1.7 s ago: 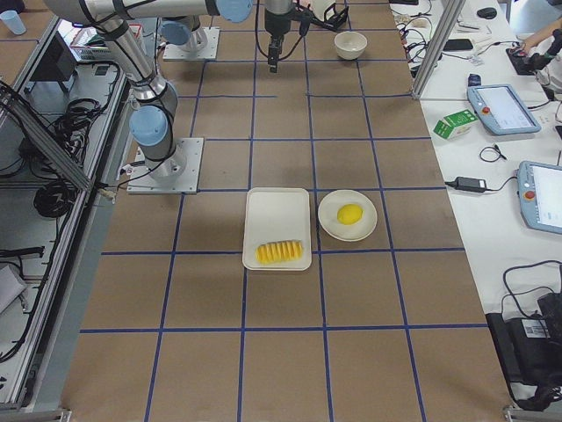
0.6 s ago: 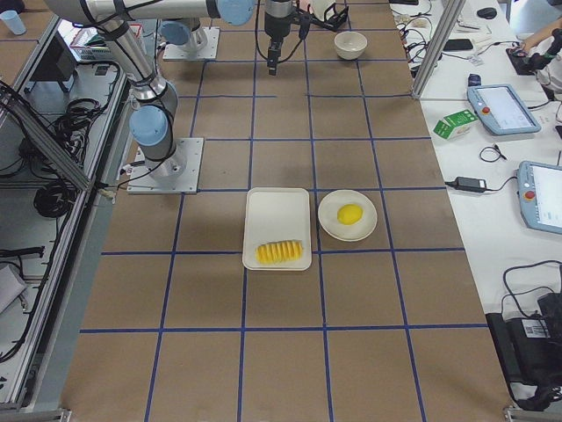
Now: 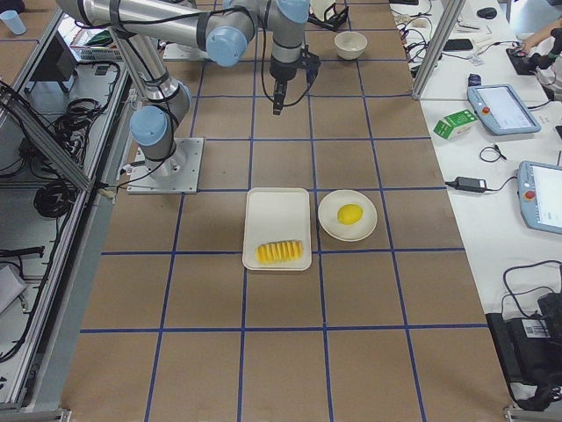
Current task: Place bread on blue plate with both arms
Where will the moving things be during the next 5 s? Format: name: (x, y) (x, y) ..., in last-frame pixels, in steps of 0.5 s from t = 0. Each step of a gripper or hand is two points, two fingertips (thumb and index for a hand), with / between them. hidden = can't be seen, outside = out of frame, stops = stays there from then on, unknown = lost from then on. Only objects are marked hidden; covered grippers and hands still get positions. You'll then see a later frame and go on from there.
yellow ridged bread: (279, 252) (279, 252) (279, 252) (279, 252) (279, 252) (280, 249) (281, 243) (283, 218) (287, 172) (291, 132) (295, 93)
robot's right gripper: (279, 97)/(277, 117) (272, 143)/(271, 167) (276, 191)/(280, 215) (280, 224)/(286, 248) (278, 239)/(282, 263) (277, 242)/(281, 265) (280, 249)/(281, 256) (282, 224)/(282, 228) (288, 171)/(288, 174) (297, 112)/(297, 114) (297, 86)/(296, 88)

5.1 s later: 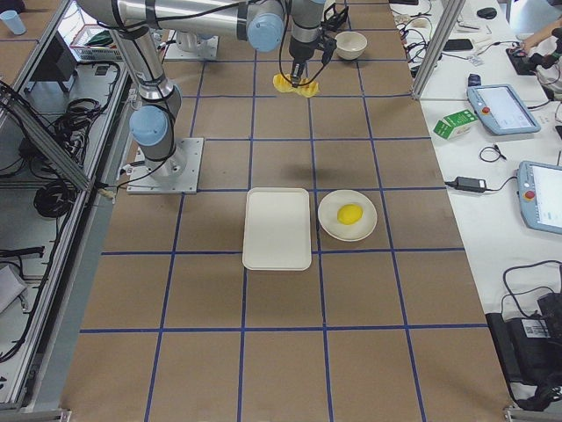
blue plate: hidden hidden (314, 57) (311, 66) (307, 77) (303, 89) (301, 93) stops
person's hand: (524, 49)/(517, 51) (524, 50)/(517, 51) (524, 50)/(516, 52) (524, 50)/(517, 52) (524, 50)/(517, 51) (524, 49)/(517, 51) (525, 45)/(518, 46) (527, 38)/(520, 38) (529, 31)/(522, 30) outside outside
robot's left gripper: outside outside (311, 35)/(311, 35) (303, 66)/(303, 66) (300, 76)/(300, 76) (304, 73)/(305, 75) (317, 48)/(321, 53) (307, 8)/(310, 16) outside outside outside
robot's right gripper: (296, 84)/(295, 86) (290, 77)/(289, 79) (286, 80)/(286, 82) (285, 82)/(284, 84) (286, 82)/(285, 84) (286, 80)/(285, 82) (294, 75)/(293, 77) (299, 76)/(299, 78) (296, 78)/(296, 80) (295, 83)/(295, 85) (300, 84)/(300, 88)

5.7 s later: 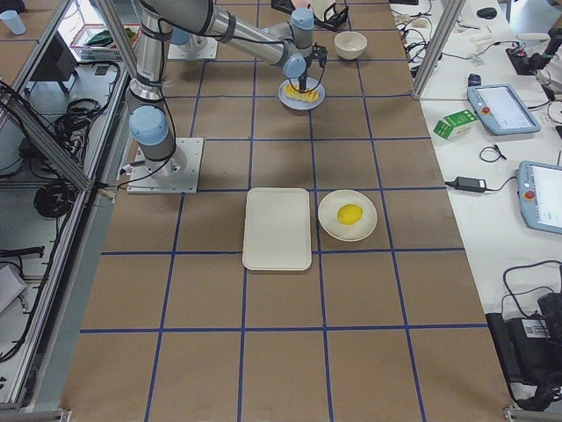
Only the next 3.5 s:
robot's right gripper: (302, 77)/(302, 92) (308, 72)/(306, 89) (296, 62)/(291, 79) (288, 52)/(284, 69) stops

